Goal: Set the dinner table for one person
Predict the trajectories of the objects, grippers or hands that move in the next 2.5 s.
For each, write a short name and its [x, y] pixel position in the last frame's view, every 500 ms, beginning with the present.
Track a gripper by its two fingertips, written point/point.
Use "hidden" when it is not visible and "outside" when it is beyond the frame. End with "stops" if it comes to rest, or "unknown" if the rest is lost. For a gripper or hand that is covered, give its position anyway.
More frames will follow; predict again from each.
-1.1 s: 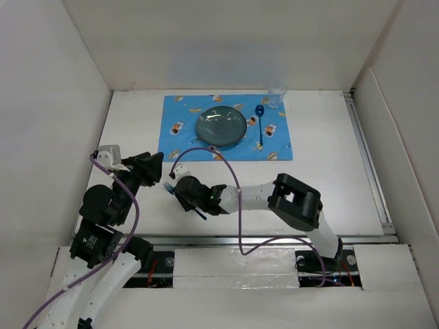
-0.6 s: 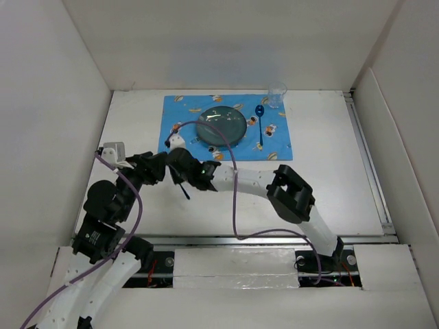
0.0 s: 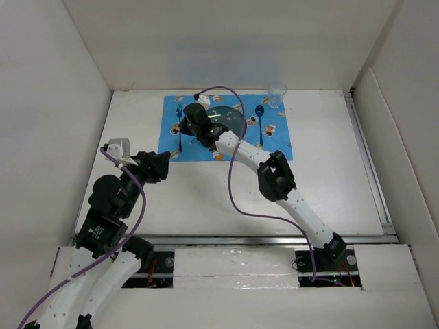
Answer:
robot's left gripper: [155, 151]/[169, 151] [158, 151]/[171, 152] [157, 152]/[171, 152] [158, 152]/[172, 152] [156, 152]/[177, 152] [146, 150]/[168, 150]
robot's right gripper: [180, 125]/[180, 125] [185, 127]/[185, 127] [185, 129]/[185, 129] [183, 126]/[188, 128] [200, 107]/[220, 104] [326, 151]/[341, 152]

